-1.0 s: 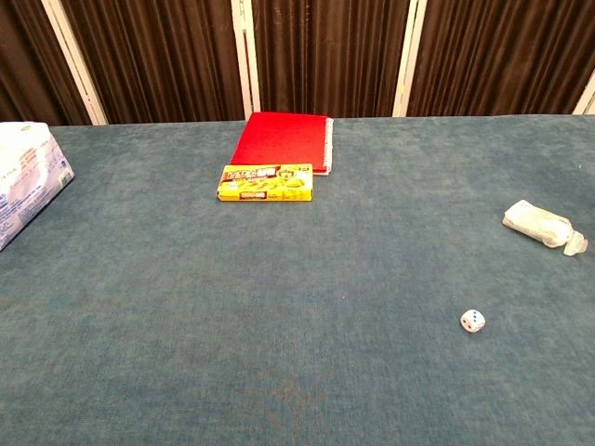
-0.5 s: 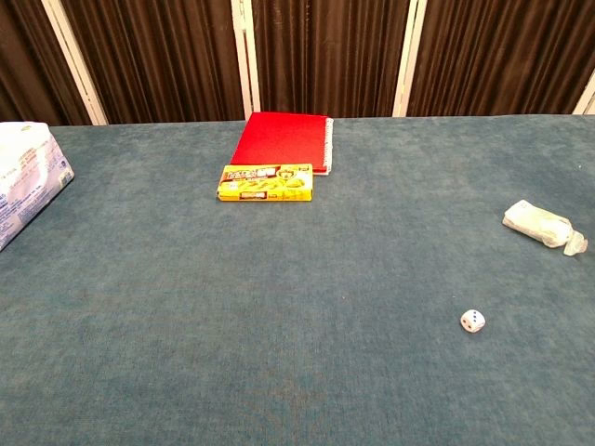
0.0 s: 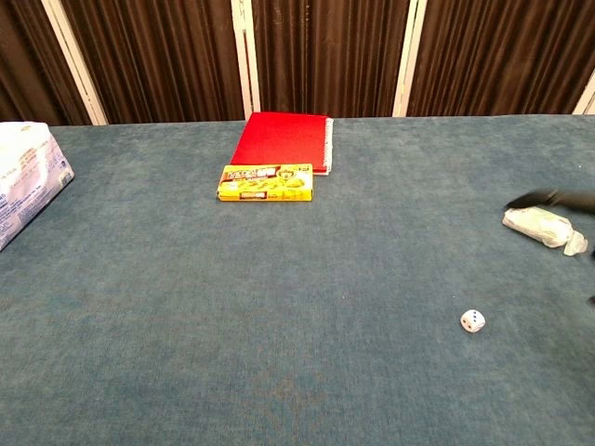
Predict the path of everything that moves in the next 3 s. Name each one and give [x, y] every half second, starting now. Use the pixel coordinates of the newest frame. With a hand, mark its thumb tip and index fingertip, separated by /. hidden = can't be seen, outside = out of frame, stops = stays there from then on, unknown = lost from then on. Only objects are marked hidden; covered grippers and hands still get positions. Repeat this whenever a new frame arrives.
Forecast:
robot hand: [589, 299]/[506, 206] [536, 363]/[448, 283] [553, 388]/[466, 313] [564, 387]/[476, 310] [578, 379]/[492, 305] [586, 308]/[519, 232] [593, 218]/[552, 140]

